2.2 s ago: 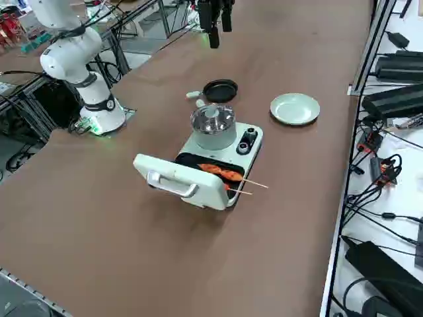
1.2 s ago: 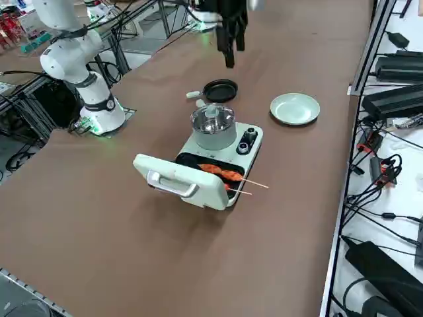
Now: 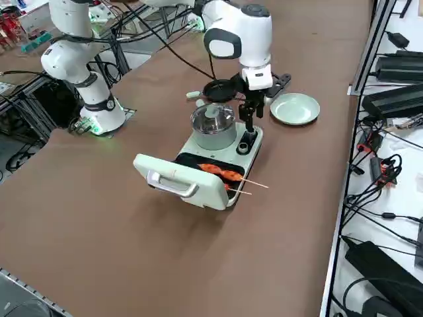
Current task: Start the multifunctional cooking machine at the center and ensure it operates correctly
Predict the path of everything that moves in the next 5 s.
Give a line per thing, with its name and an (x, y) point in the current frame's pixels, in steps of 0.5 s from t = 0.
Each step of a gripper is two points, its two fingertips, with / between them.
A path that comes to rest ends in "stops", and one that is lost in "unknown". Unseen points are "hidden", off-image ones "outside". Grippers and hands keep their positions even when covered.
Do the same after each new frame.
gripper: (249, 129)/(260, 118) (246, 134)/(256, 124) (245, 137)/(255, 127) (246, 138)/(256, 129) (247, 138)/(256, 129) (249, 136)/(255, 130) (249, 136)/(255, 130) (250, 136)/(255, 130) (250, 136)/(254, 129) stops

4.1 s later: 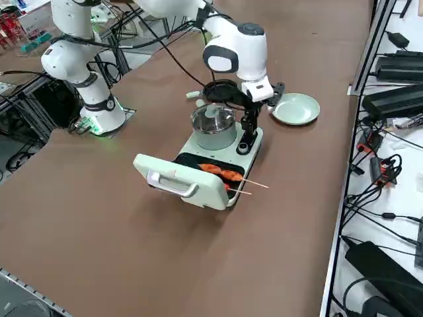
gripper: (250, 136)/(254, 129) (251, 136)/(252, 129) (251, 136)/(251, 129) (252, 136)/(249, 129) (252, 136)/(248, 129) (252, 136)/(247, 130) (251, 139)/(244, 130) (252, 139)/(241, 122) (258, 120)/(246, 103) (257, 111)/(248, 93) (250, 80)/(253, 63)

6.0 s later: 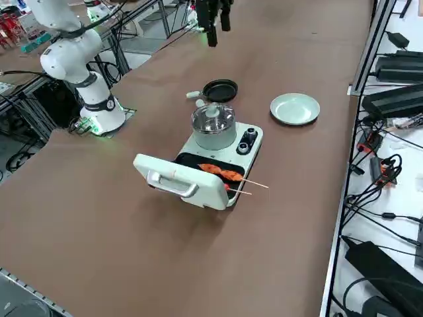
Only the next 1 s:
gripper: (211, 46)/(225, 31) (209, 41)/(223, 26) (203, 41)/(218, 27)

